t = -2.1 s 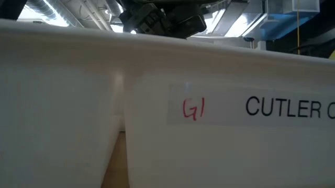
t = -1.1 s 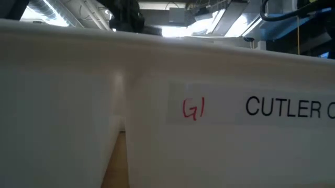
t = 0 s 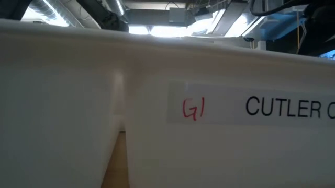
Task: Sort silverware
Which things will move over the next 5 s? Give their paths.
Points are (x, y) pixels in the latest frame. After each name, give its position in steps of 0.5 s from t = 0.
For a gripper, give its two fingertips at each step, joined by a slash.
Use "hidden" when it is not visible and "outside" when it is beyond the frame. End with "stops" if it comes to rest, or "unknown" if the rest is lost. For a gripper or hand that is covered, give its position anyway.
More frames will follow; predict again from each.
left gripper: (128, 107)/(144, 107) (126, 107)/(141, 107) (126, 107)/(141, 107) (128, 101)/(144, 101) (128, 104)/(144, 104) (125, 112)/(141, 112) (121, 118)/(137, 118) (120, 122)/(135, 122) (120, 125)/(134, 125) (120, 125)/(132, 125) (120, 125)/(131, 125)
right gripper: (294, 58)/(304, 60) (291, 60)/(300, 62) (291, 60)/(300, 62) (291, 60)/(300, 62) (291, 60)/(300, 62) (294, 52)/(300, 54) (292, 27)/(296, 29) (288, 20)/(292, 22) (287, 31)/(291, 33) (277, 33)/(281, 35) (265, 33)/(268, 36)

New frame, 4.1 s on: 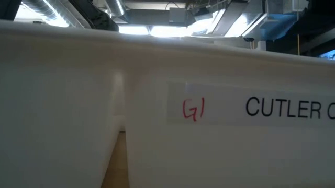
right gripper: (286, 33)/(291, 35) (274, 33)/(278, 36) (262, 33)/(266, 36) (261, 43)/(265, 46) (260, 54)/(265, 57) (259, 60)/(264, 63) stops

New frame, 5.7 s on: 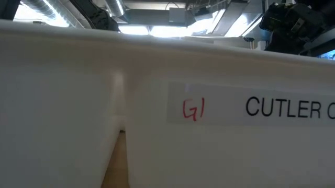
right gripper: (259, 60)/(264, 63) (255, 58)/(261, 61) (262, 70)/(276, 73) (269, 84)/(286, 86) (270, 86)/(288, 89) (257, 74)/(275, 78) (229, 66)/(247, 72) (191, 86)/(207, 89) (173, 100)/(188, 102) (170, 104)/(186, 107) (174, 116)/(188, 117)

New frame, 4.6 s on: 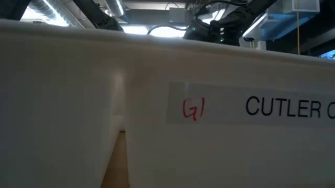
metal knife: hidden hidden hidden hidden hidden hidden hidden hidden (253, 43) (262, 53) hidden
left gripper: (128, 125)/(133, 125) (128, 125)/(133, 125) (128, 125)/(133, 125) (128, 125)/(133, 125) (129, 124)/(133, 124) (146, 109)/(150, 109) (176, 80)/(181, 79) (208, 57)/(213, 55) (227, 51)/(233, 47) (214, 68)/(221, 64) (205, 68)/(218, 63)
right gripper: (170, 104)/(186, 107) (175, 118)/(188, 119) (175, 120)/(184, 121) (173, 110)/(178, 111) (192, 86)/(196, 87) (219, 69)/(223, 70) (239, 55)/(244, 57) (245, 51)/(250, 52) (246, 51)/(251, 53) (246, 51)/(251, 53) (248, 54)/(252, 56)

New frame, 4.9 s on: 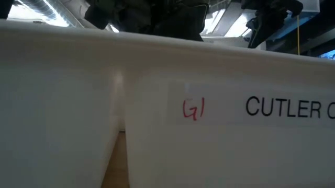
left gripper: (209, 70)/(217, 67) (189, 60)/(222, 46) (184, 63)/(221, 49) (190, 74)/(216, 67) (185, 90)/(206, 87) (183, 95)/(204, 92) (183, 97)/(204, 94) (182, 99)/(203, 96) (181, 101)/(202, 98) stops
right gripper: (246, 51)/(251, 53) (253, 67)/(259, 68) (255, 79)/(260, 81) (252, 89)/(257, 91) (229, 93)/(234, 95) (214, 102)/(219, 103) (209, 113)/(214, 114) (208, 115)/(213, 116) (207, 117)/(212, 118) (207, 121)/(212, 122) (207, 123)/(212, 124)

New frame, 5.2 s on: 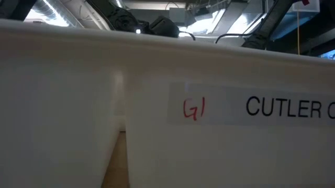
left gripper: (181, 102)/(202, 99) (181, 109)/(200, 107) (177, 117)/(196, 114) (174, 120)/(192, 118) (171, 120)/(189, 118) (170, 120)/(188, 118) (167, 120)/(185, 118) (162, 120)/(181, 118) (158, 120)/(176, 118) (156, 119)/(174, 117) (162, 115)/(181, 112)
right gripper: (207, 123)/(212, 124) (207, 123)/(212, 124) (207, 123)/(212, 124) (207, 123)/(212, 125) (207, 124)/(212, 125) (207, 121)/(212, 122) (206, 118)/(211, 119) (205, 114)/(210, 116) (203, 109)/(209, 110) (205, 98)/(211, 99) (225, 78)/(230, 80)

